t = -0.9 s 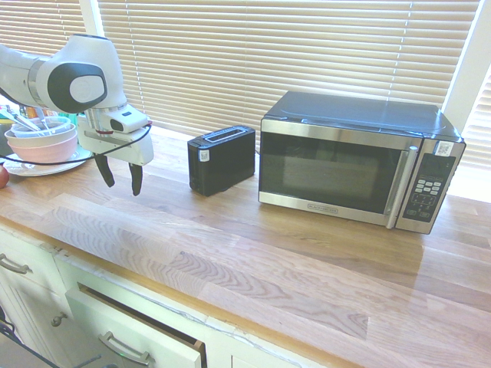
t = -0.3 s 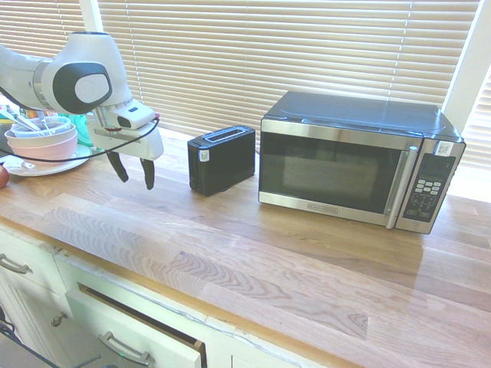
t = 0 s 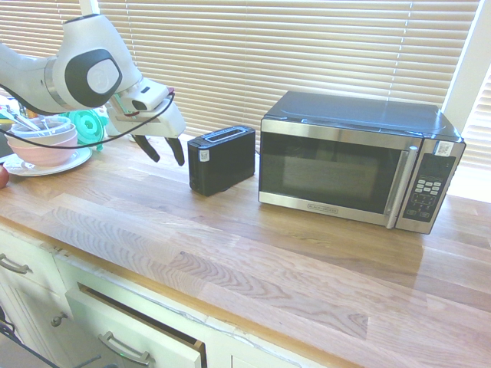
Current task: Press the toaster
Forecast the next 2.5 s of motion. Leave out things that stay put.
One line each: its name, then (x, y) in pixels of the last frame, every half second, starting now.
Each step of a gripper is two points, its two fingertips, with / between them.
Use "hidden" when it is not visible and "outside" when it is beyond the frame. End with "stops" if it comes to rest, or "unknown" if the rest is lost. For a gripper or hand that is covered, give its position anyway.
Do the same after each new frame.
gripper: (180, 161)/(157, 158) (198, 135)/(176, 136) (197, 136)/(174, 137) (195, 139)/(179, 140) (194, 139)/(188, 139) (192, 136)/(192, 136)

